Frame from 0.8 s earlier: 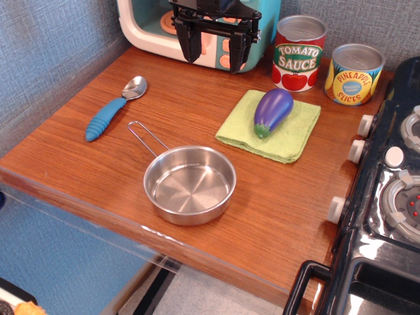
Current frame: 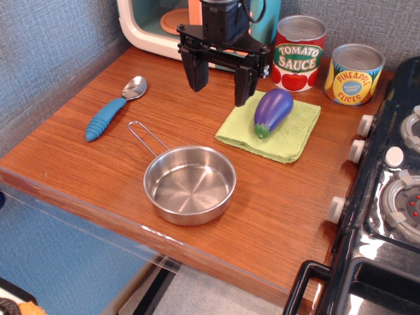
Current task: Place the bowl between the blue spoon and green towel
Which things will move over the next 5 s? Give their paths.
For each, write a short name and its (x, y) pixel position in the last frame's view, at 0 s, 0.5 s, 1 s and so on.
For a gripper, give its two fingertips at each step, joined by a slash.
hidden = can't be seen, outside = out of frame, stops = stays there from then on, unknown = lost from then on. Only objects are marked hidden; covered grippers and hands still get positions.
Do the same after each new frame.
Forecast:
small steel pan with wire handle: (189, 184) (189, 184) (189, 184) (189, 184) (186, 186) (195, 146) (203, 105) (196, 83) (178, 90) (173, 94) (175, 95)
black robot gripper: (198, 91)/(240, 106) (195, 146)/(236, 172) (190, 196)/(230, 230) (201, 208)/(223, 227) (207, 213)/(219, 224) (216, 164)/(226, 172) (225, 114)/(234, 121) (219, 88)/(227, 94) (202, 96)/(209, 101) (193, 101)/(210, 109) (186, 92)/(219, 104)

